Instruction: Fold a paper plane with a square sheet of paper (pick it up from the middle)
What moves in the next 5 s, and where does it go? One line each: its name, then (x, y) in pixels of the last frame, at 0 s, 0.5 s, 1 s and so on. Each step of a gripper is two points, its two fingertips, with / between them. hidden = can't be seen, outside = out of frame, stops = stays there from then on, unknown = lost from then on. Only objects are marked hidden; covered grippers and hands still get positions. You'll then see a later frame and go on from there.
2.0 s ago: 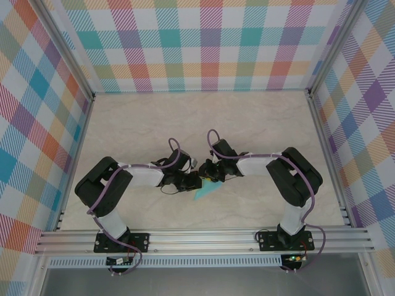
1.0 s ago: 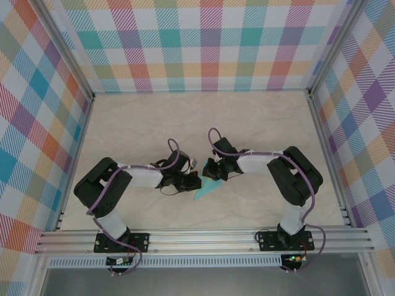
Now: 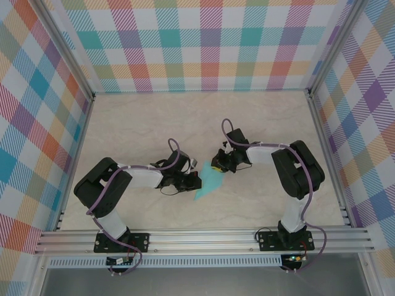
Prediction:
robot's right gripper: (212, 166)/(214, 167) (216, 160)/(218, 161) (218, 144)/(225, 146) (214, 166)/(226, 169) (207, 173)/(210, 174) (207, 174)/(207, 174) (216, 164)/(216, 164) (218, 162)/(218, 162) (208, 172)/(208, 172) (215, 166)/(215, 166) (221, 160)/(221, 160)

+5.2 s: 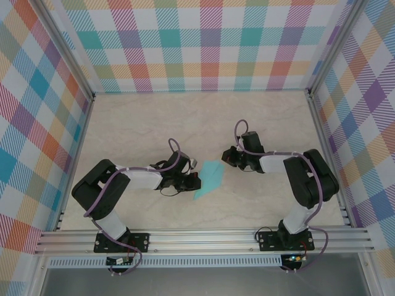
robot's left gripper: (200, 187)/(200, 187) (199, 187)/(199, 187) (197, 187)/(197, 187) (211, 177)/(211, 177) (210, 180)/(210, 180) (207, 181)/(207, 181) (202, 187)/(203, 186) (195, 193)/(196, 193) (192, 196)/(193, 196) (196, 194)/(198, 193) (191, 197)/(191, 197)
robot's right gripper: (221, 158)/(221, 158) (209, 166)/(209, 166) (210, 169)/(210, 169) stops

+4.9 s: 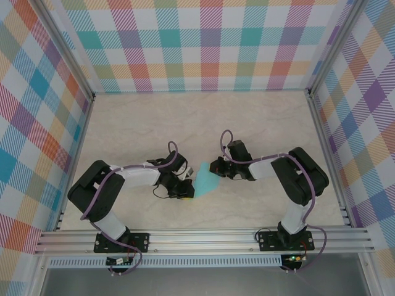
robot's left gripper: (191, 197)/(192, 197) (191, 197)/(191, 197) (191, 197)/(191, 197) (191, 197)/(191, 197) (192, 197)/(193, 197) (188, 191)/(193, 190) (190, 186)/(197, 185) (190, 187)/(196, 187) stops
robot's right gripper: (210, 170)/(210, 170) (207, 176)/(207, 176) (202, 183)/(202, 183) (212, 171)/(213, 172) (217, 171)/(223, 173) (214, 180)/(221, 183) (213, 180)/(220, 185) (213, 181)/(220, 185) (215, 182)/(220, 185) (215, 182)/(220, 185) (215, 178)/(220, 182)

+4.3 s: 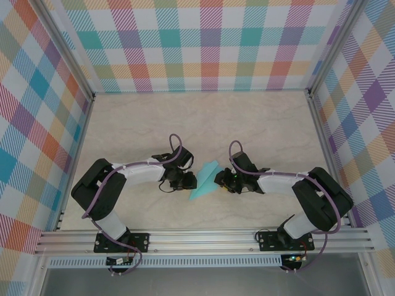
turquoise folded paper: (206, 179) (206, 179) (206, 179) (206, 179) (204, 178) (203, 178) (205, 174) (215, 171) (206, 181) (198, 189) (197, 188)
robot's left gripper: (190, 188)/(195, 187) (190, 188)/(194, 188) (190, 188)/(194, 188) (190, 188)/(194, 188) (190, 188)/(194, 188) (190, 188)/(194, 188) (190, 184)/(194, 184) (168, 178)/(174, 177) (149, 178)/(158, 175) (147, 181)/(157, 177) (156, 184)/(165, 181)
robot's right gripper: (215, 182)/(220, 185) (214, 180)/(219, 183) (214, 178)/(220, 182) (214, 179)/(219, 183) (209, 175)/(214, 179) (205, 174)/(210, 177) (202, 171)/(202, 171) (223, 158)/(223, 158) (207, 176)/(210, 175) (181, 183)/(196, 179) (192, 173)/(205, 174)

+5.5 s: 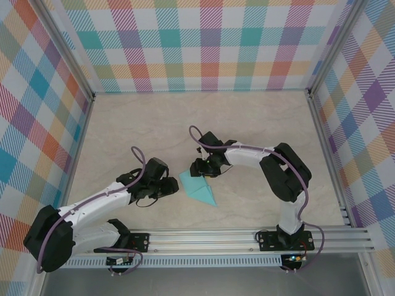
turquoise folded paper: (197, 187) (198, 187) (204, 188) (203, 187) (203, 187) (203, 187) (203, 187) (203, 187) (203, 187) (204, 187) (208, 187)
robot's left gripper: (166, 190)/(175, 187) (169, 189)/(178, 186) (169, 190)/(178, 187) (170, 186)/(181, 183) (159, 182)/(176, 175) (158, 187)/(175, 180) (162, 190)/(179, 183) (171, 188)/(186, 182) (179, 188)/(191, 183) (185, 190)/(194, 185) (186, 191)/(194, 186)
robot's right gripper: (193, 176)/(202, 176) (200, 176)/(202, 176) (207, 175)/(212, 177) (208, 164)/(226, 170) (215, 175)/(233, 181) (205, 189)/(210, 190) (204, 190)/(206, 190) (210, 192)/(212, 192) (209, 192)/(211, 192) (209, 191)/(212, 192) (212, 191)/(215, 192)

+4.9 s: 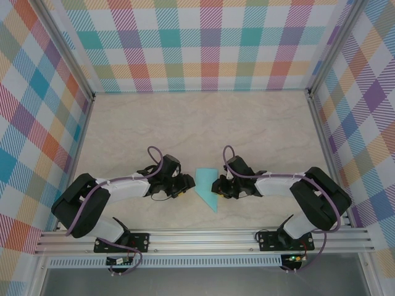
robot's left gripper: (186, 191)/(194, 186) (191, 190)/(198, 186) (194, 190)/(201, 186) (197, 190)/(203, 186) (203, 184)/(207, 181) (203, 182)/(204, 182) (202, 182)/(202, 182) (203, 182)/(203, 182) (203, 181)/(203, 181) (203, 182)/(203, 182) (193, 181)/(201, 177)
robot's right gripper: (212, 191)/(215, 192) (213, 190)/(216, 192) (214, 190)/(217, 191) (214, 190)/(217, 191) (214, 190)/(217, 191) (218, 186)/(225, 189) (211, 196)/(220, 194) (204, 201)/(212, 197) (207, 199)/(212, 196) (211, 197)/(211, 196) (206, 196)/(206, 196)

